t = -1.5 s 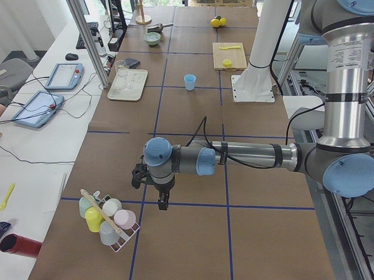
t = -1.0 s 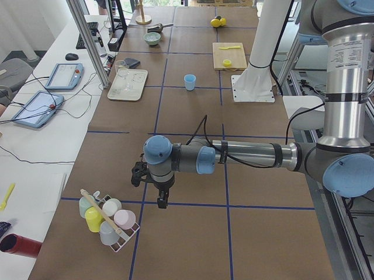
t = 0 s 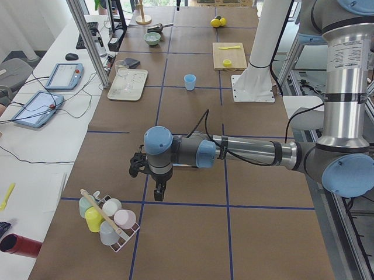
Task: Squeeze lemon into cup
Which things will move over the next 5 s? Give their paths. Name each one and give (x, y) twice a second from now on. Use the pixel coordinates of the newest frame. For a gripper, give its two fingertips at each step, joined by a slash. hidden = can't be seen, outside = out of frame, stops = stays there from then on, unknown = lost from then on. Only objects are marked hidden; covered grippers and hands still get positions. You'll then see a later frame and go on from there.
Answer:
robot's left gripper: (162, 198)/(166, 178) (158, 194)/(164, 174) (154, 189)/(161, 170) (151, 186)/(159, 167) stops
robot's right gripper: (178, 13)/(178, 9) (184, 24)/(185, 19) (199, 43)/(200, 38) (213, 54)/(215, 48) (226, 61)/(226, 55) (228, 65)/(229, 58) (229, 66)/(229, 59) stops

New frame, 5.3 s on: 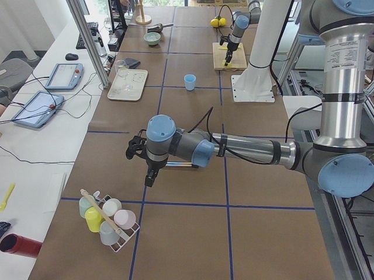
yellow lemon slice: (227, 62) (226, 63) (225, 63) (224, 61) (220, 60) (211, 59) (202, 58) (195, 60) (192, 66) (189, 72) (190, 76)
yellow lemon slice: (227, 63) (226, 64) (225, 64) (224, 62) (223, 61) (220, 61) (218, 60) stops
robot's right gripper: (226, 67)/(226, 63) (224, 66)/(225, 62) (223, 63)/(224, 61) (223, 61)/(224, 59) (221, 58)/(222, 56) (217, 55)/(218, 53) (205, 58)/(206, 56) (187, 66)/(189, 63) (181, 76)/(183, 72) (187, 79)/(189, 75) (188, 79)/(190, 75)

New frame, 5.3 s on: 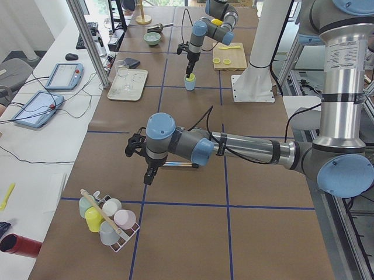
steel muddler with black tip: (179, 164) (179, 164) (179, 164) (179, 164) (179, 164) (179, 164) (179, 164) (179, 164) (176, 161) (165, 146) (158, 127)
robot's left gripper: (150, 181)/(158, 163) (149, 181)/(158, 163) (156, 166)/(161, 149) (164, 156)/(167, 140) (171, 160)/(172, 146) (171, 171)/(172, 156) (169, 171)/(171, 156) (169, 170)/(170, 160) (169, 166)/(170, 161) (159, 149)/(160, 145) (139, 122)/(141, 118)
robot's right gripper: (188, 80)/(191, 75) (188, 78)/(192, 71) (188, 61)/(190, 55) (179, 44)/(180, 38) (175, 24)/(175, 19) (174, 16)/(174, 12) stops

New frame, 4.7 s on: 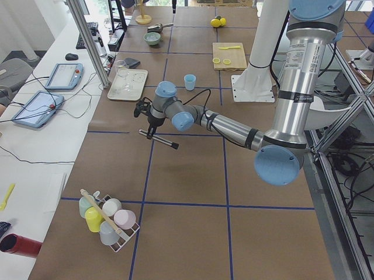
steel muddler with black tip: (159, 139) (158, 117) (157, 96) (156, 74) (163, 69) (172, 64) (180, 59) (183, 62) (186, 63) (189, 64) (189, 68)
robot's left gripper: (148, 137)/(149, 133) (138, 107)/(140, 103) (146, 83)/(147, 80) (148, 71)/(149, 68) (153, 61)/(154, 58) (166, 60)/(168, 56) (176, 55)/(178, 52) (178, 57)/(179, 54) (183, 59)/(184, 56) (185, 60)/(187, 57) (185, 63)/(186, 60)
robot's right gripper: (175, 16)/(175, 12) (176, 16)/(176, 12) (176, 16)/(176, 11) (176, 16)/(176, 11) (177, 12)/(177, 8) (179, 5)/(179, 0) stops

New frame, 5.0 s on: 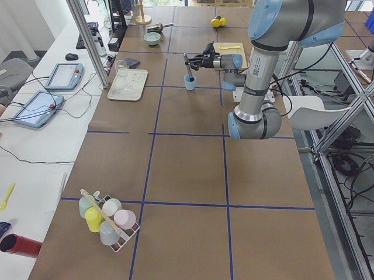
steel muddler with black tip: (189, 68) (189, 68) (189, 69) (189, 64) (189, 55) (189, 47) (190, 61) (190, 76) (189, 99) (188, 122) (188, 145)
robot's left gripper: (185, 63)/(186, 61) (185, 66)/(186, 63) (185, 67)/(187, 65) (185, 61)/(187, 59) (186, 44)/(188, 41) (186, 41)/(189, 38) (186, 45)/(190, 42) (183, 65)/(187, 63) (182, 102)/(186, 99) (176, 128)/(179, 124) (178, 144)/(180, 140)

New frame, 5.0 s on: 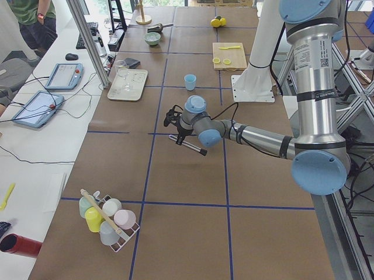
steel muddler with black tip: (188, 145) (185, 149) (183, 152) (182, 154) (182, 155) (182, 155) (182, 155) (182, 155) (182, 155) hidden hidden
robot's left gripper: (178, 144)/(180, 140) (175, 151)/(176, 146) (174, 157)/(174, 153) (173, 157)/(174, 153) (173, 160)/(174, 149) (169, 156)/(172, 143) (150, 160)/(156, 147) (142, 170)/(150, 155) (139, 189)/(148, 171) (152, 210)/(159, 189) (155, 208)/(160, 187)
robot's right gripper: (180, 3)/outside (180, 3)/outside (180, 3)/outside (180, 3)/outside (180, 3)/outside (181, 4)/outside (185, 6)/(184, 1) stops

